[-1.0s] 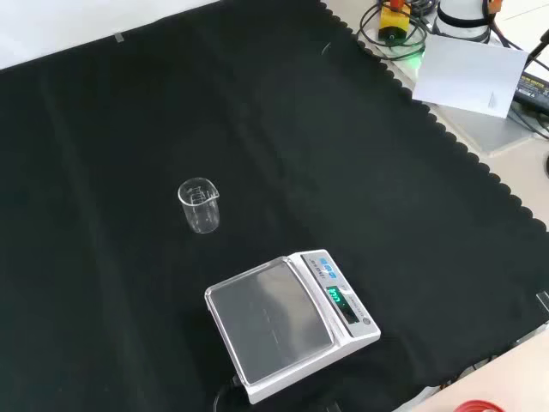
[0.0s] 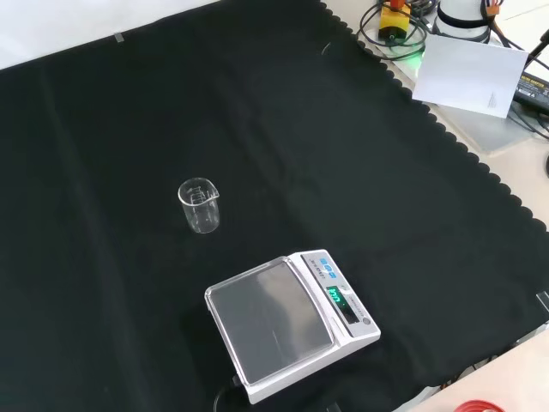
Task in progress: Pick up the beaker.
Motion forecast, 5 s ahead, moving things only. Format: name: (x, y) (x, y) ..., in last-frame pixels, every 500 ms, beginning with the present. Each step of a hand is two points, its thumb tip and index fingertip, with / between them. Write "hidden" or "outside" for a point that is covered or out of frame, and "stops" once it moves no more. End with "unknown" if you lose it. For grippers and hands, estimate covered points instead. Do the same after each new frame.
clear glass beaker: (200, 206) (200, 206) (200, 206) (200, 206) (200, 206) (200, 206) (202, 206) (191, 219) (186, 223) (183, 227) (191, 224)
white five-fingered robot hand: outside outside (234, 153)/(149, 137) (241, 166)/(157, 157) (245, 185)/(162, 183) (243, 202)/(163, 203) (237, 202)/(172, 199) (213, 210)/(176, 192) (208, 221)/(140, 202) (207, 232)/(144, 222) (214, 231)/(168, 223)

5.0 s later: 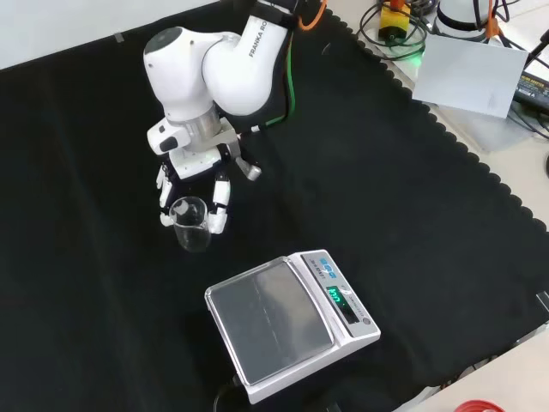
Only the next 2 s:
clear glass beaker: (191, 224) (186, 218) (184, 215) (195, 225) (204, 232)
white five-fingered robot hand: (214, 231)/(168, 223) (211, 224)/(162, 216) (210, 221)/(160, 214) (221, 230)/(170, 225) (231, 236)/(177, 234)

